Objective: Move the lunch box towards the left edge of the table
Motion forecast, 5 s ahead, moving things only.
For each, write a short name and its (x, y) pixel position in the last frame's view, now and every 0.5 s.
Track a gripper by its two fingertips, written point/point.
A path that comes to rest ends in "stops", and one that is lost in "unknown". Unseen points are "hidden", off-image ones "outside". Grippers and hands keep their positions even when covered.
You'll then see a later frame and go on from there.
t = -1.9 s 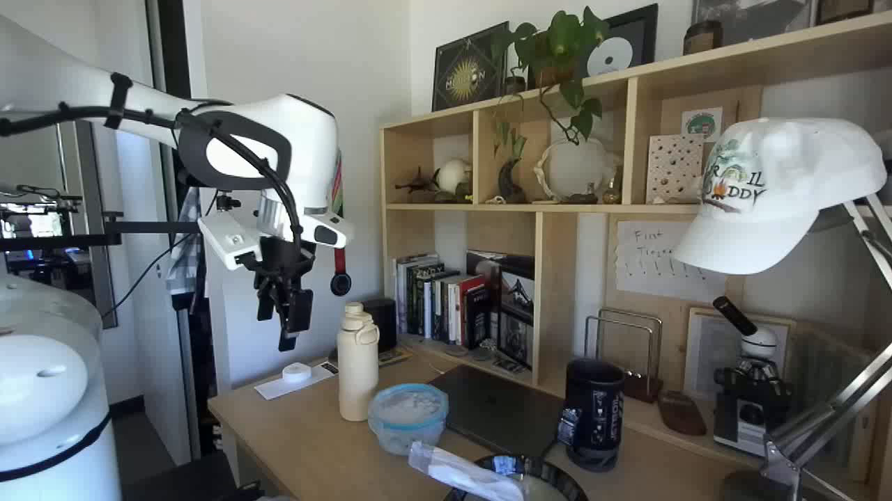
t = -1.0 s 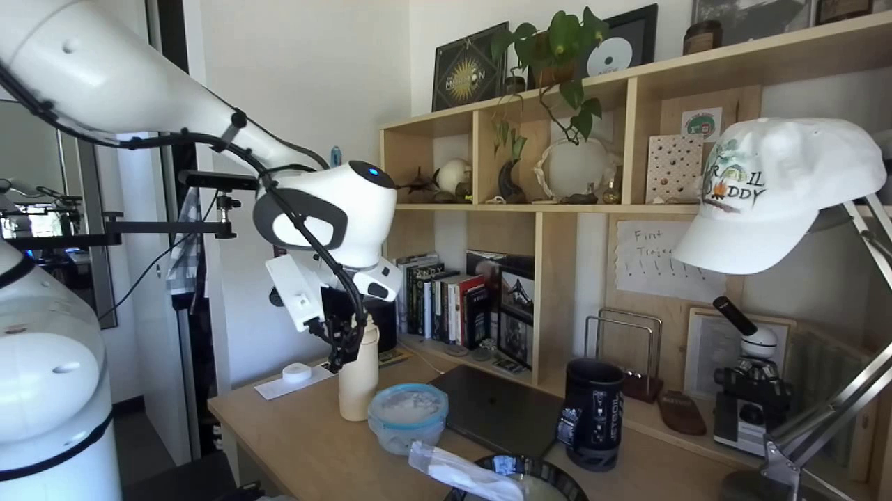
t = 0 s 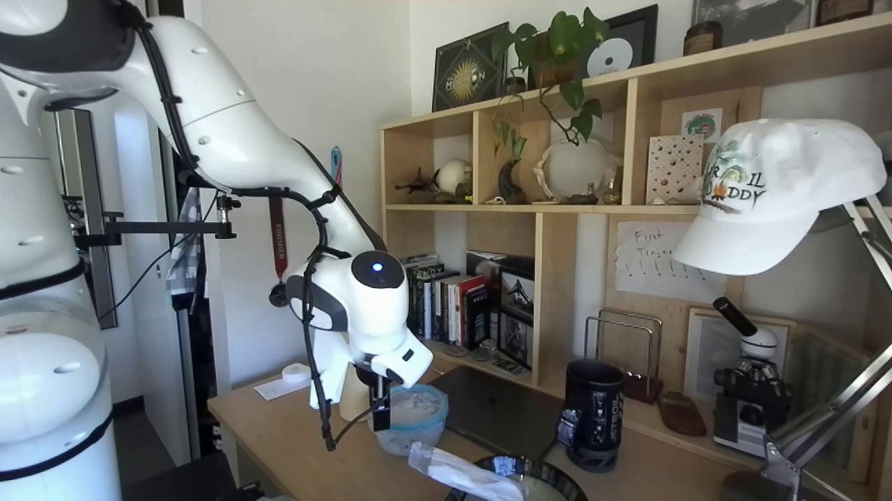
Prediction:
clear lunch box with blue lid: (408, 419) (408, 419) (408, 419) (410, 418) (412, 417) (414, 411) (414, 383) (414, 340) (406, 295) (382, 280) (354, 290)
gripper: (381, 426)/(377, 384) (387, 451)/(387, 405) (398, 458)/(398, 418) (415, 438)/(415, 423) (416, 437)/(417, 424) (415, 417)/(415, 406) (419, 385)/(418, 375) (427, 340)/(423, 332) (420, 291)/(416, 285) (396, 272)/(392, 267) (363, 292)/(359, 286)

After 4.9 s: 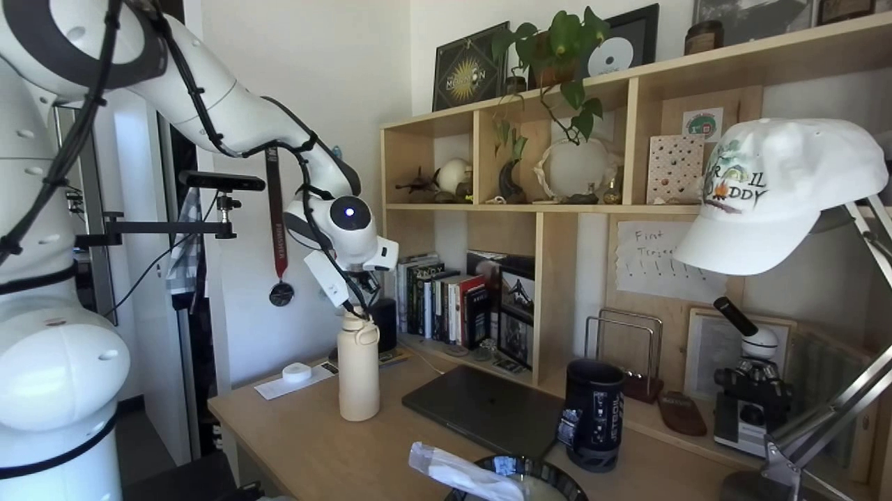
clear lunch box with blue lid: (355, 288) (347, 302) (341, 306) (318, 301) (303, 310) (291, 327) (283, 343) (280, 370) (279, 388) (280, 392) (281, 397)
gripper: (366, 288)/(362, 283) (357, 303)/(352, 298) (356, 301)/(352, 296) (337, 295)/(333, 289) (325, 306)/(322, 299) (308, 322)/(305, 316) (303, 337)/(301, 330) (296, 354)/(294, 346) (305, 359)/(303, 351) (308, 364)/(307, 359) (315, 370)/(308, 350)

